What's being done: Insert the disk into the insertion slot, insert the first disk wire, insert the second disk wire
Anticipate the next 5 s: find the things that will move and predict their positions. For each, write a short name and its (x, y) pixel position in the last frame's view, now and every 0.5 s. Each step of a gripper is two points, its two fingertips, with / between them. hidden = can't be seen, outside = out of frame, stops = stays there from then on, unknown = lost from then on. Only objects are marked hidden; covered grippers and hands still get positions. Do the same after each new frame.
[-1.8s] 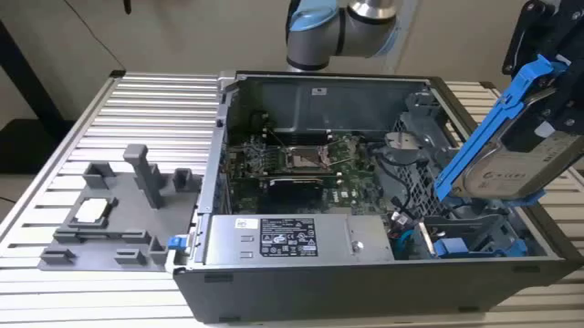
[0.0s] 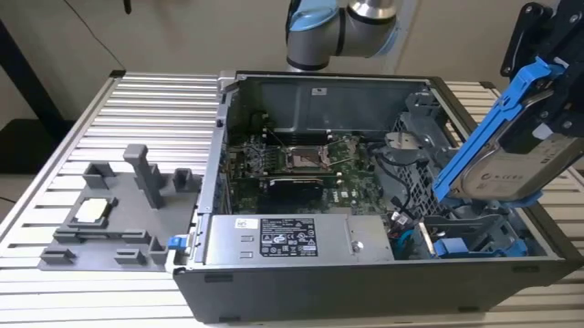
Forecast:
hard disk in blue caddy: (527, 144) (527, 149) (527, 153) (526, 157) (524, 160) (522, 164) (519, 167) (517, 170) (515, 174) (512, 177) (510, 180)
gripper: (499, 134)/(513, 150) (499, 138)/(514, 155) (500, 143)/(514, 160) (498, 147)/(512, 164) (497, 151)/(510, 168) (495, 154)/(509, 171) (493, 157)/(506, 174) (491, 160)/(504, 177) (488, 164)/(501, 181) (486, 167)/(499, 184) (484, 170)/(497, 187)

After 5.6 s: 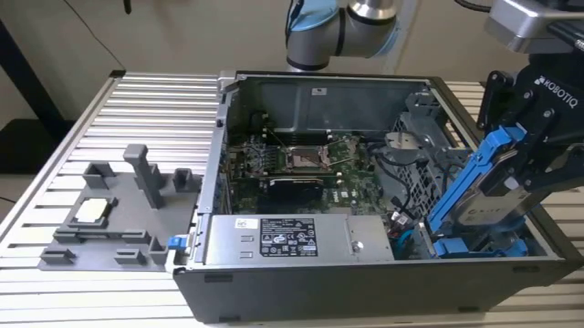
hard disk in blue caddy: (506, 184) (503, 187) (500, 190) (497, 193) (494, 196) (491, 199) (488, 203) (485, 207) (482, 210) (479, 214) (474, 222)
gripper: (481, 175)/(493, 192) (478, 179)/(490, 196) (475, 182)/(487, 199) (472, 186)/(483, 202) (468, 188)/(479, 205) (465, 188)/(475, 204) (461, 193)/(471, 209) (458, 197)/(467, 214) (455, 202)/(464, 218) stops

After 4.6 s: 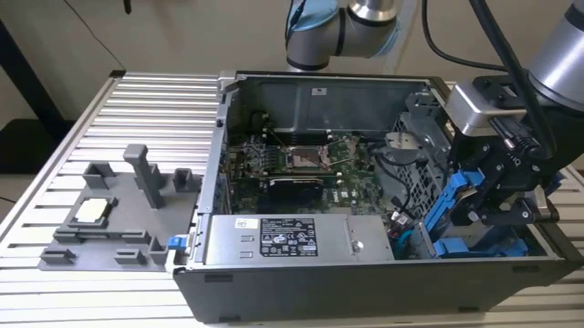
hard disk in blue caddy: (478, 214) (474, 224) (469, 233) (465, 241) stops
gripper: (453, 204)/(463, 220) (453, 203)/(462, 220) (452, 201)/(464, 222) (458, 194)/(471, 215) (463, 188)/(476, 209) (469, 185)/(483, 206) (479, 181)/(493, 202) (486, 178)/(501, 199) (497, 178)/(512, 199) (500, 177)/(515, 198) (500, 173)/(515, 194)

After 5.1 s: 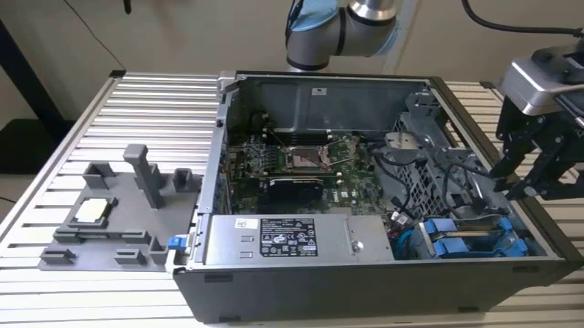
gripper: (500, 173)/(515, 194) (499, 172)/(515, 192) (499, 172)/(514, 193) (500, 172)/(516, 193) (500, 172)/(516, 193) (500, 172)/(516, 193) (503, 177)/(511, 188) (505, 179)/(510, 186) (505, 179)/(510, 186) (504, 182)/(509, 188) (501, 186)/(506, 192)

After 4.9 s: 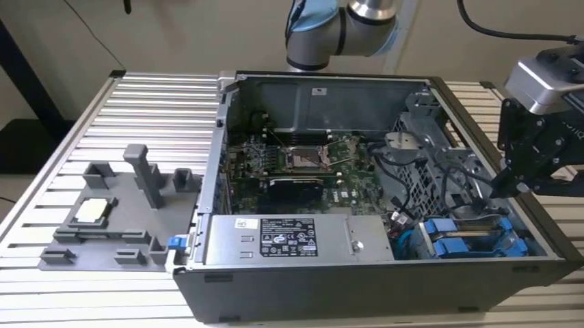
gripper: (501, 185)/(506, 191) (498, 188)/(503, 194) (496, 191)/(500, 197) (494, 194)/(498, 200) (492, 199)/(496, 205) (490, 202)/(494, 208) (490, 205)/(494, 212) (490, 207)/(493, 214) stops

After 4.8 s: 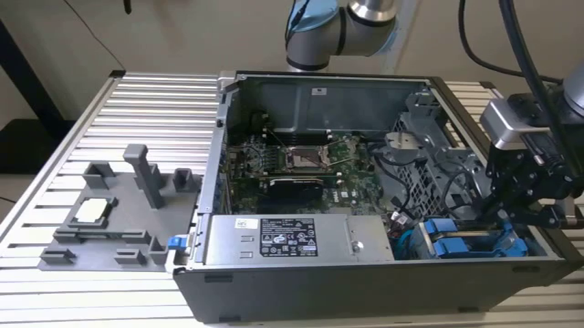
gripper: (489, 210)/(492, 216) (488, 210)/(492, 217) (488, 211)/(492, 217) (488, 211)/(491, 217) (487, 211)/(491, 217) (486, 213)/(490, 219) (485, 214)/(489, 220) (485, 214)/(489, 221) (489, 205)/(496, 217) (499, 194)/(506, 206) (507, 185)/(514, 197)

